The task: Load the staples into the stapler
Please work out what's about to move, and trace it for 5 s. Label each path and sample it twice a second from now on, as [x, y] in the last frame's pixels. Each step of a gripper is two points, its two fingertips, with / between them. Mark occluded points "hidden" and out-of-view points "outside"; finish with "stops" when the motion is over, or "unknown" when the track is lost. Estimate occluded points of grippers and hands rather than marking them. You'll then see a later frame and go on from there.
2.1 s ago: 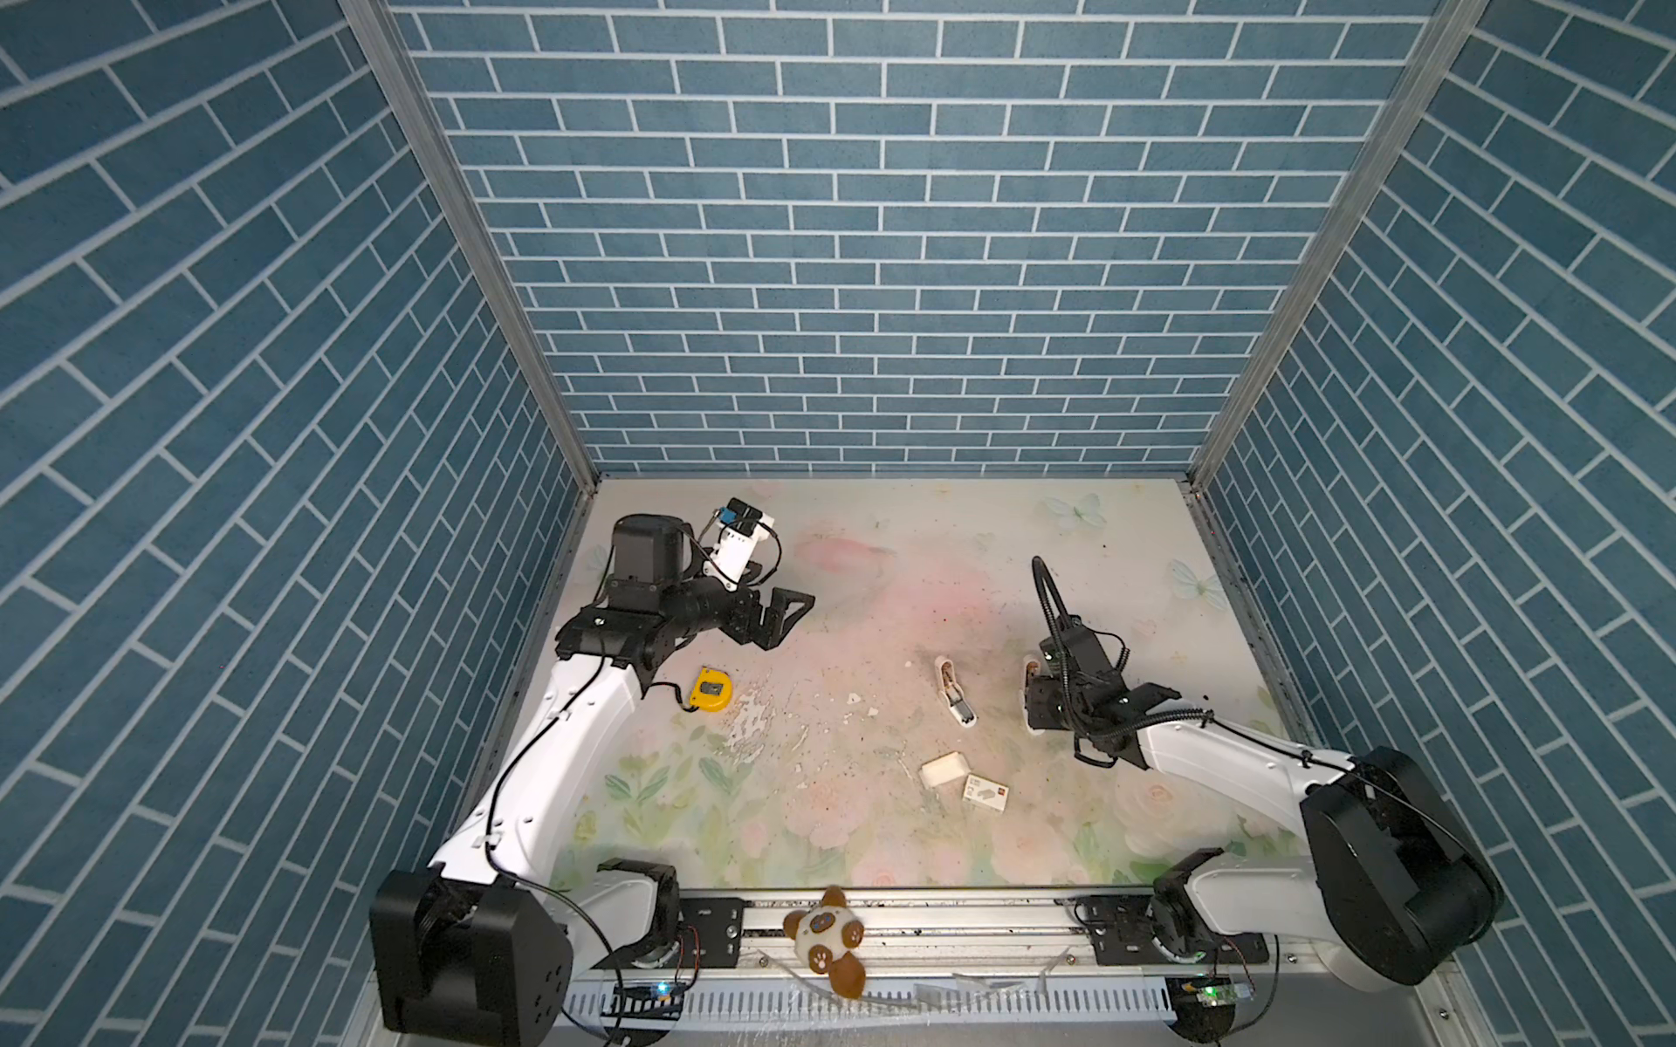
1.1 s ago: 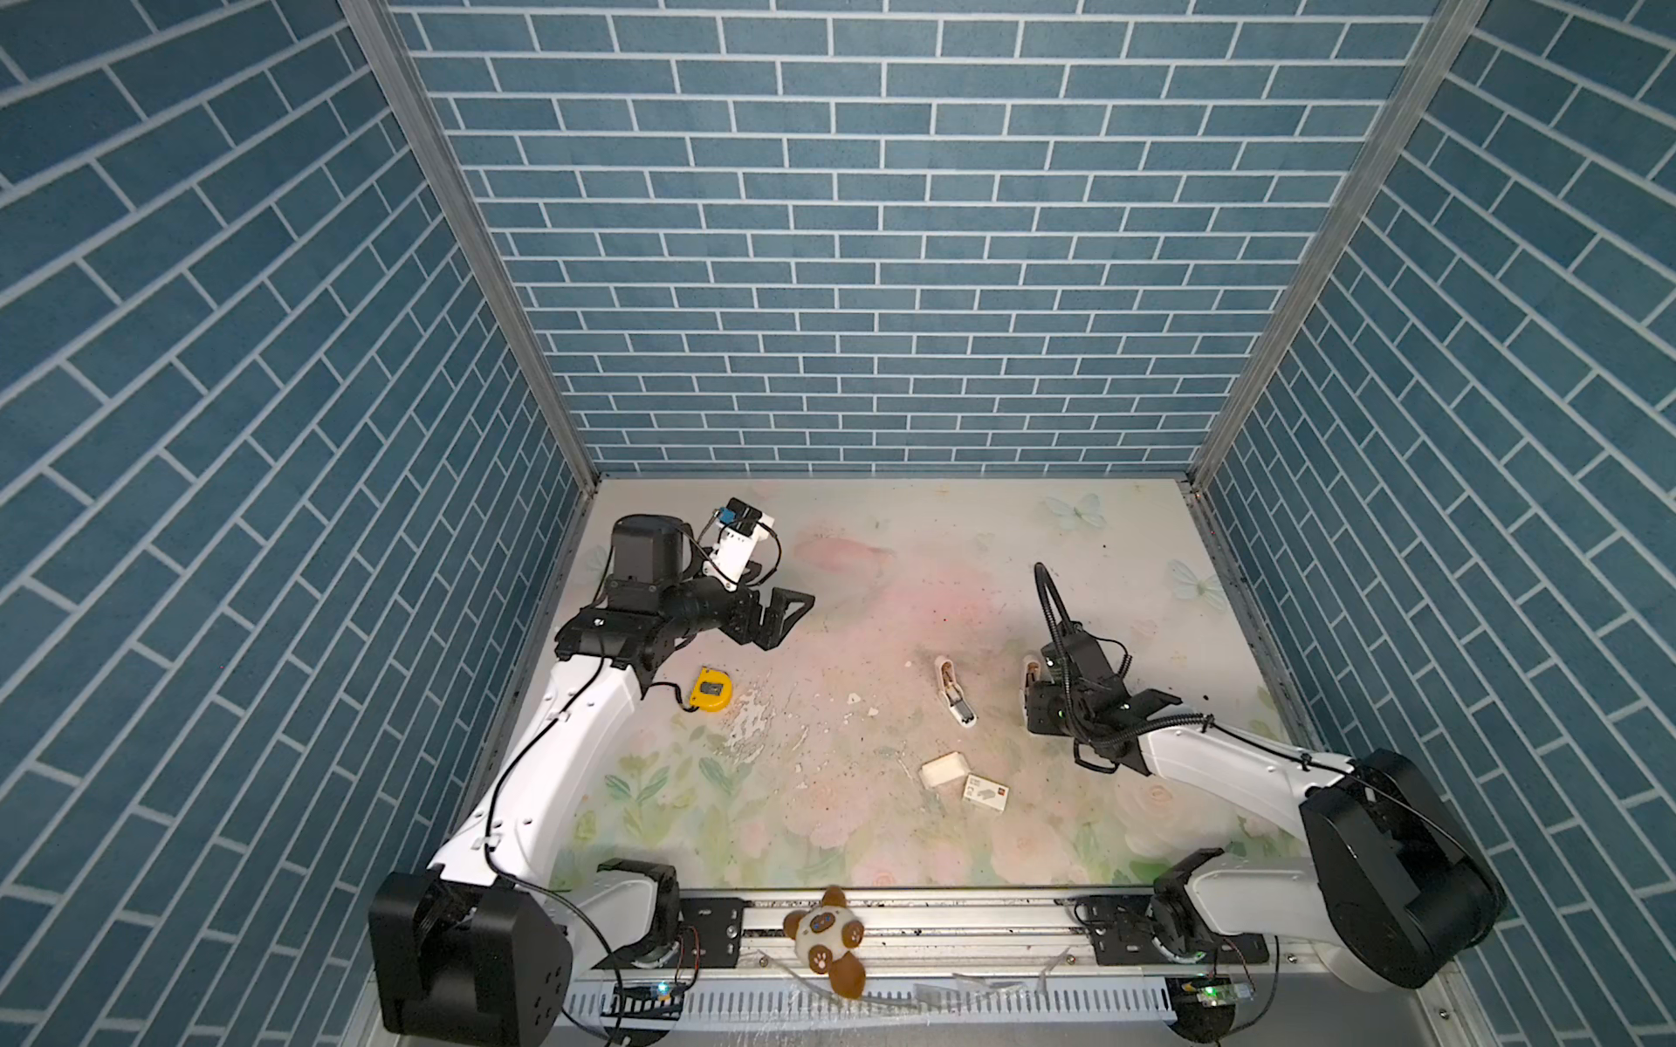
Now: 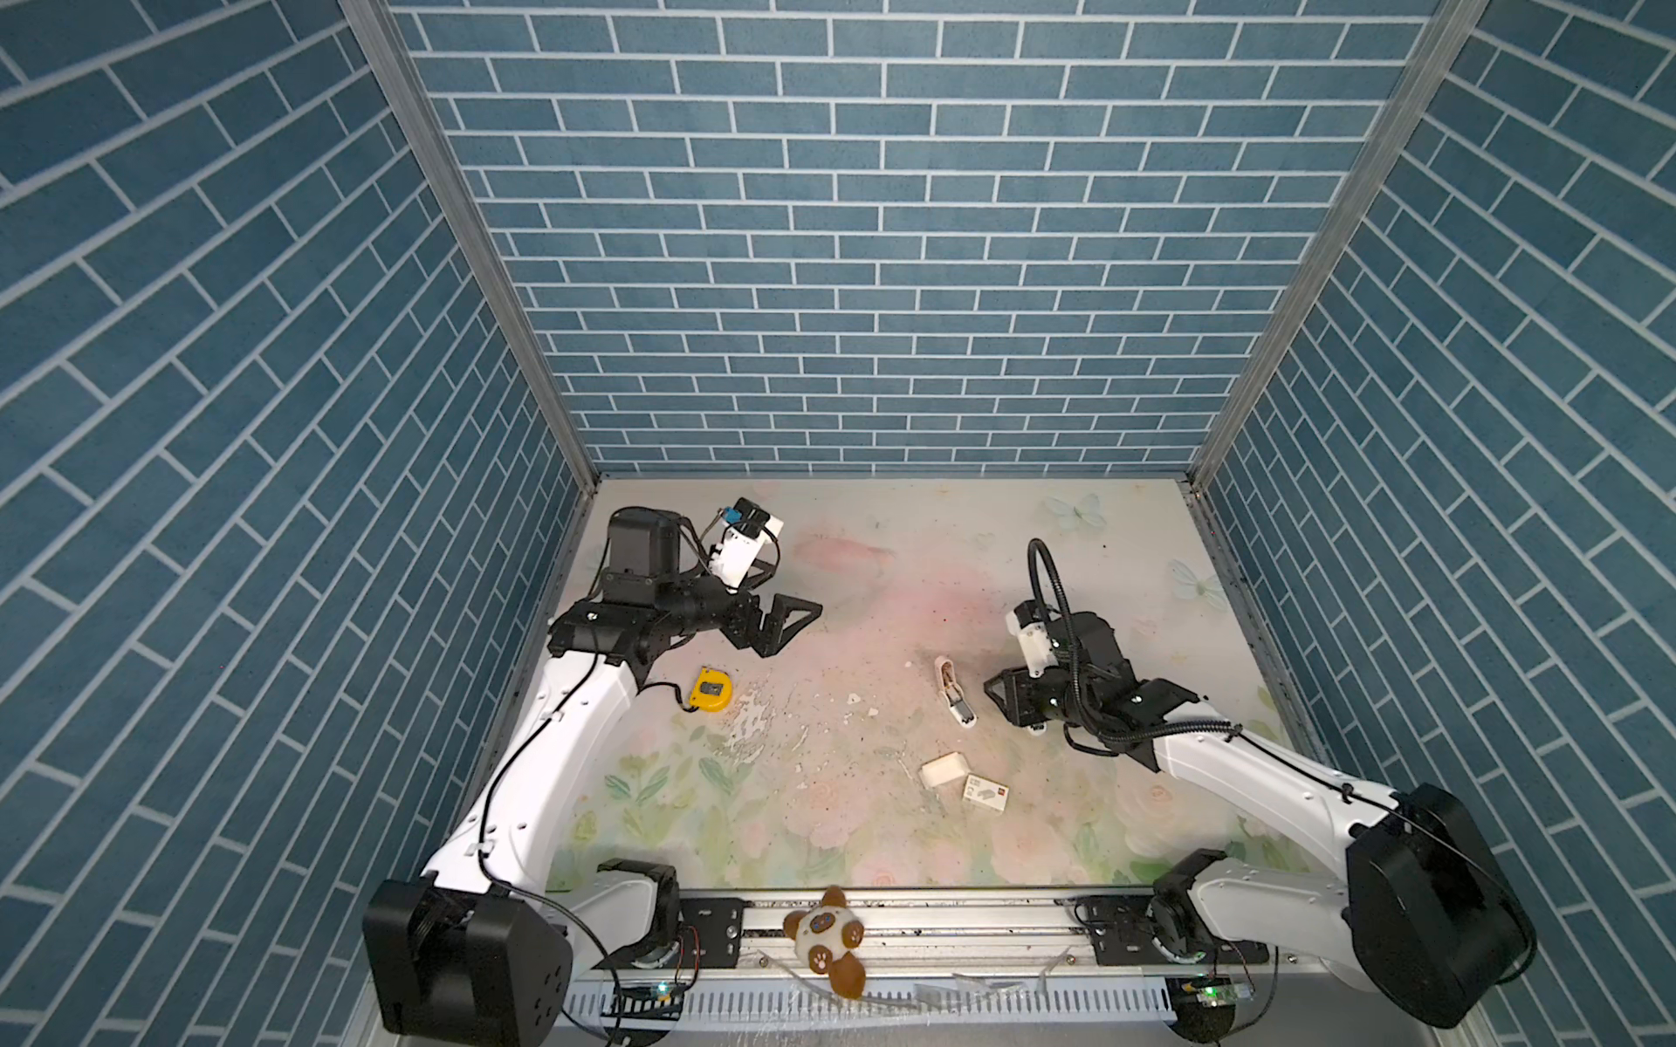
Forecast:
small pink stapler: [956, 691] [956, 691] [951, 690] [945, 689] [927, 688] [896, 699] stops
robot's left gripper: [776, 570]/[819, 609] [784, 575]/[823, 619] [787, 576]/[824, 620] [789, 577]/[825, 621] [776, 574]/[814, 615] [766, 571]/[807, 611] [797, 564]/[829, 609] [824, 585]/[848, 628] [835, 591]/[856, 627] [854, 607]/[870, 642] [866, 658]/[876, 691]
robot's right gripper: [984, 688]/[1004, 683] [954, 715]/[974, 705] [949, 708]/[970, 697] [942, 715]/[961, 704] [924, 711]/[936, 702] [894, 728]/[911, 710] [925, 722]/[934, 716] [913, 746]/[916, 745] [916, 743]/[921, 742] [923, 719]/[929, 719] [937, 715]/[947, 716]

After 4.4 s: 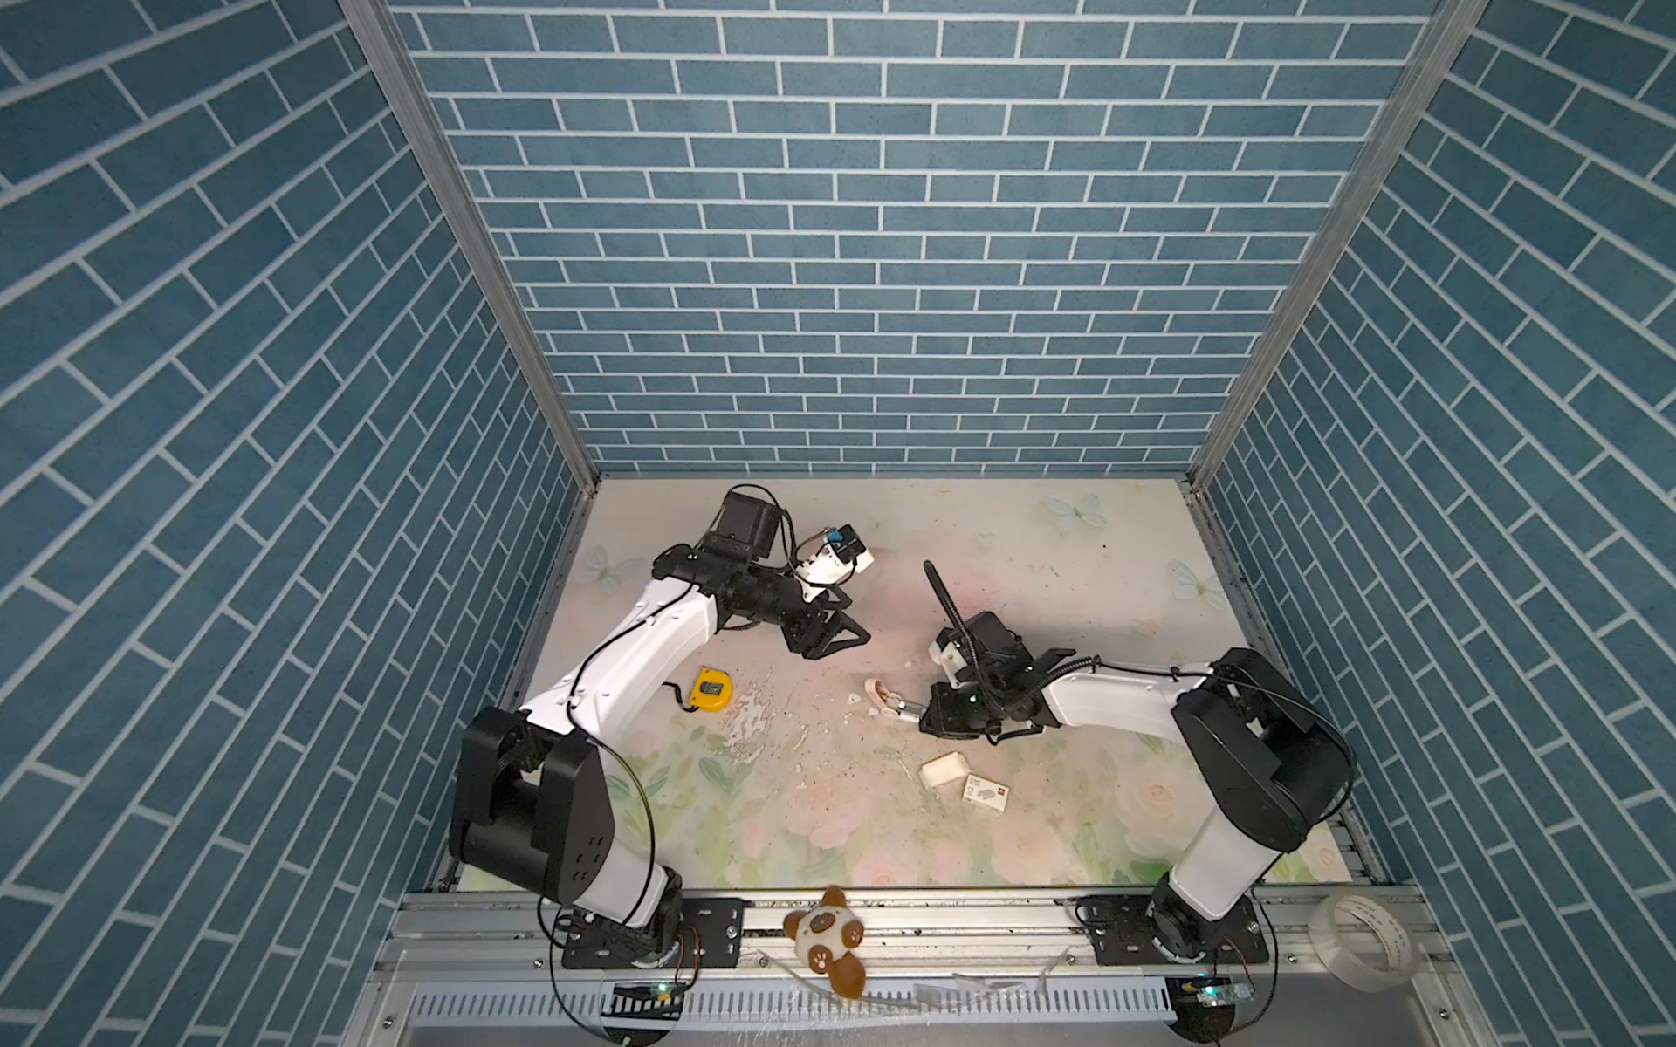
robot's left gripper: [851, 604]/[867, 639] [866, 648]/[877, 681] [866, 669]/[872, 701] [866, 679]/[872, 711] [871, 686]/[875, 711] [877, 681]/[880, 706] [874, 682]/[877, 703] [876, 690]/[878, 705] [890, 688]/[892, 704] [918, 692]/[920, 708] [920, 694]/[921, 709]
robot's right gripper: [921, 726]/[926, 726] [933, 720]/[943, 720] [936, 704]/[946, 705] [929, 699]/[937, 701] [928, 702]/[936, 704] [926, 702]/[934, 704] [924, 701]/[932, 703] [923, 702]/[929, 704] [924, 703]/[927, 704] [924, 704]/[927, 705] [932, 692]/[936, 693]

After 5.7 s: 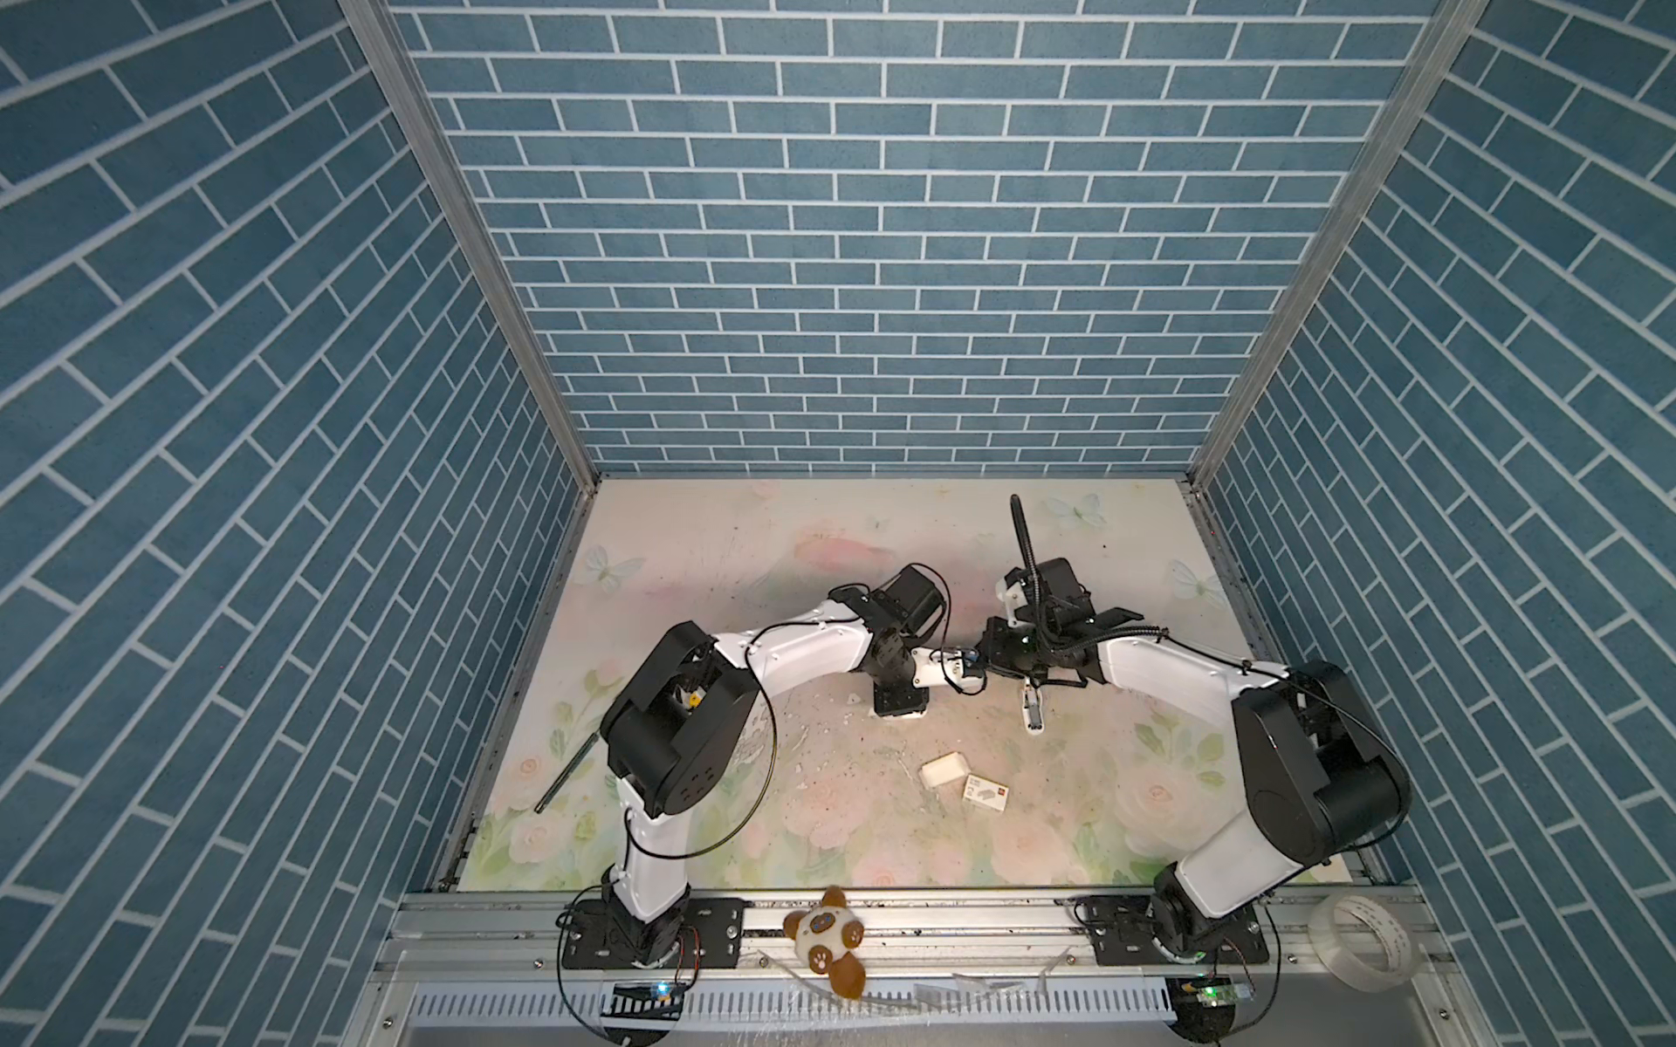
robot's left gripper: [917, 693]/[918, 709] [914, 692]/[915, 707] [913, 692]/[913, 707] [912, 692]/[913, 708] [907, 690]/[908, 705] [895, 689]/[896, 708] [892, 679]/[894, 718] [903, 666]/[905, 714] [918, 637]/[921, 694] [901, 608]/[909, 671] [873, 616]/[886, 680]
robot's right gripper: [969, 656]/[974, 657] [1009, 614]/[1014, 616] [1047, 652]/[1052, 653] [1061, 662]/[1067, 664] [1066, 667]/[1073, 669] [1065, 667]/[1074, 669] [1058, 684]/[1074, 689] [1050, 706]/[1076, 714] [1047, 692]/[1072, 699] [1028, 707]/[1053, 712] [1022, 704]/[1050, 707]

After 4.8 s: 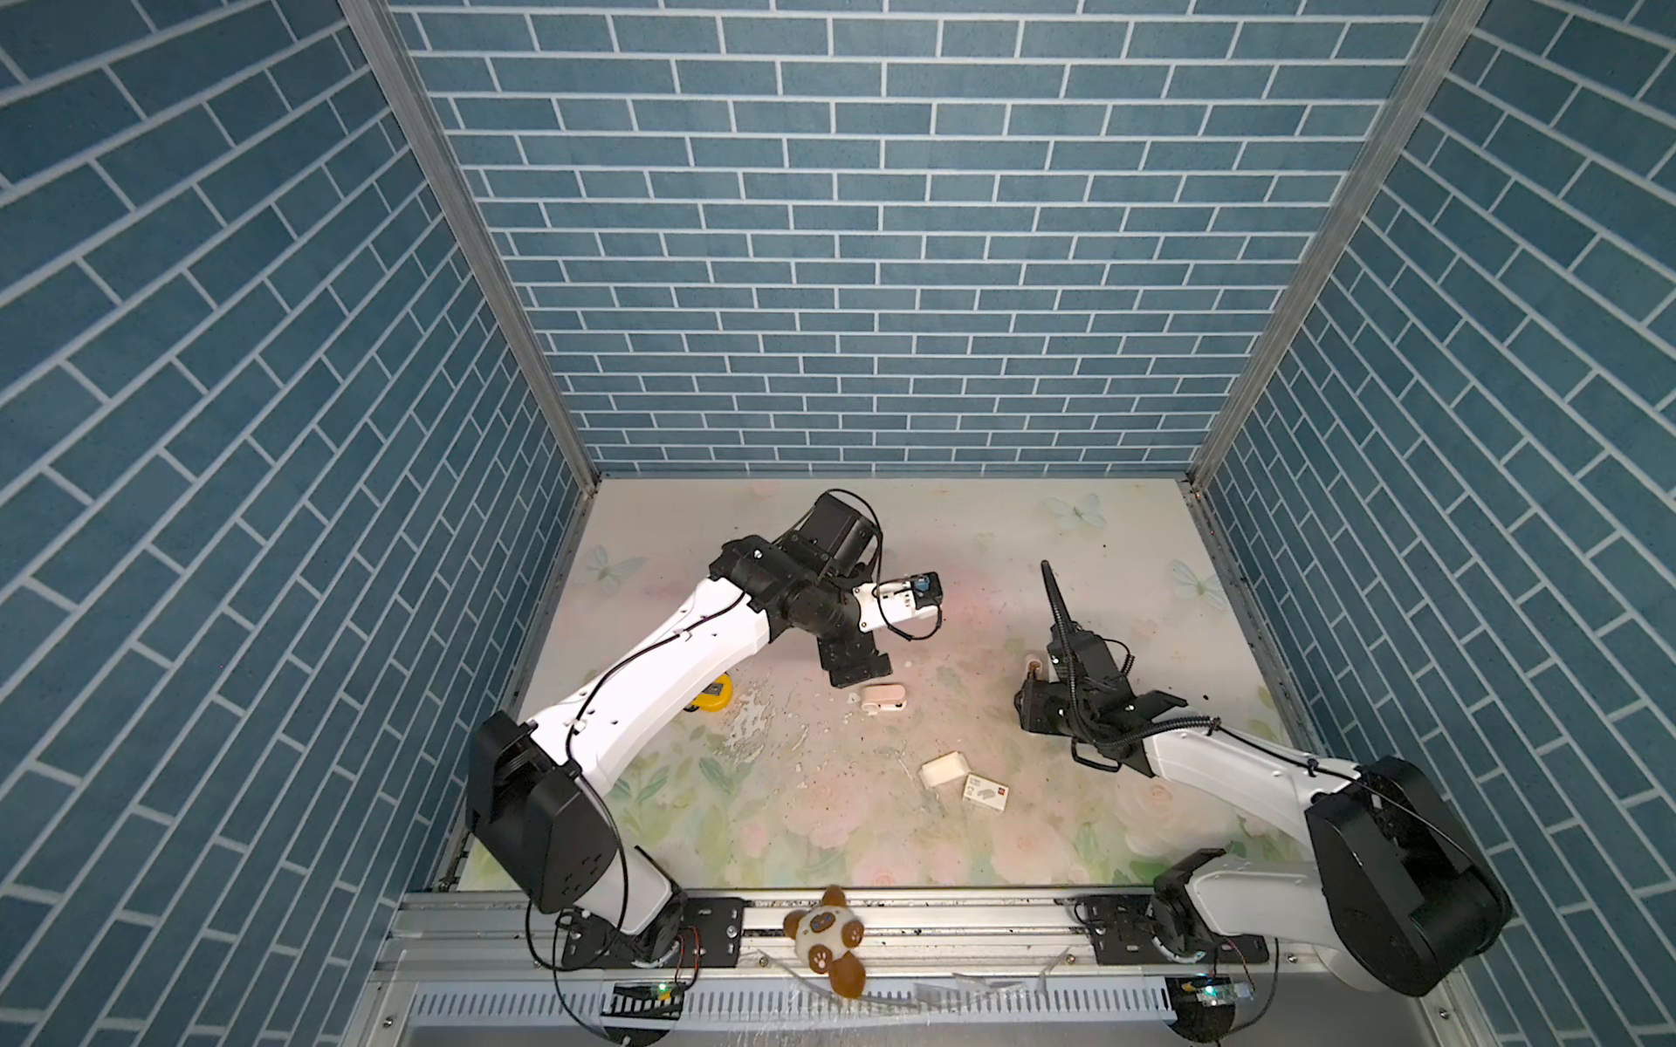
small pink stapler: [1032, 694] [1030, 694] [1019, 695] [1001, 697] [987, 698] stops
robot's left gripper: [874, 609]/[887, 673] [871, 621]/[884, 684] [869, 624]/[883, 688] [866, 628]/[881, 691] [873, 625]/[888, 687] [881, 623]/[896, 684] [884, 621]/[898, 681] [892, 632]/[905, 690] [922, 655]/[930, 703] [944, 667]/[950, 705] [954, 677]/[959, 711]
robot's right gripper: [1016, 700]/[1043, 703] [1018, 705]/[1045, 706] [997, 698]/[1015, 696] [967, 709]/[990, 702] [976, 705]/[992, 702] [972, 749]/[981, 749] [984, 733]/[995, 733] [993, 719]/[1005, 720] [1024, 709]/[1034, 712] [1023, 698]/[1031, 702] [1016, 697]/[1023, 700]

